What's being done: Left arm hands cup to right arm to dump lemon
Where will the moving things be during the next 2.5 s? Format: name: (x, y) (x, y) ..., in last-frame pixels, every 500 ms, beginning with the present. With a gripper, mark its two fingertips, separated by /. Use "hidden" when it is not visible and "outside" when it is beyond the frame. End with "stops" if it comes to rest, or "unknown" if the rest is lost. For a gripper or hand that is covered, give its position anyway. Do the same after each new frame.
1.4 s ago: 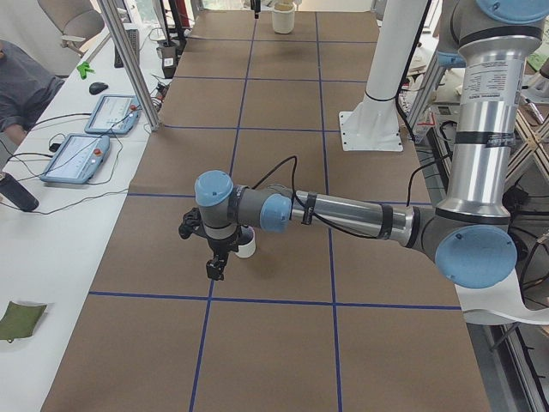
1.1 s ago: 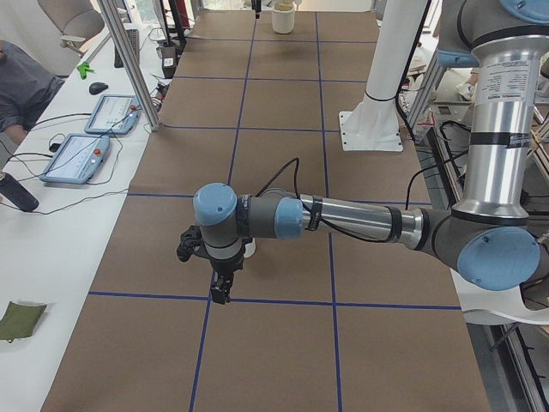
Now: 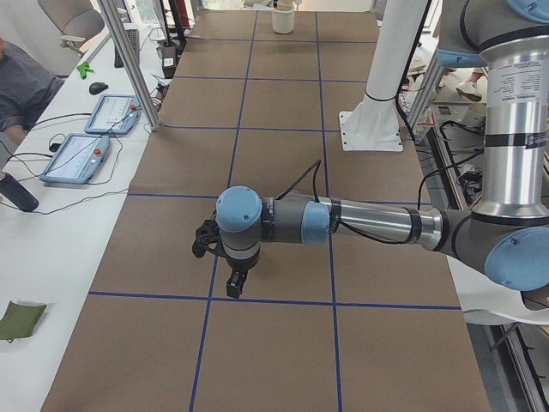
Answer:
robot's left gripper: (238, 291)/(250, 261) (241, 296)/(252, 265) (243, 301)/(253, 270) stops

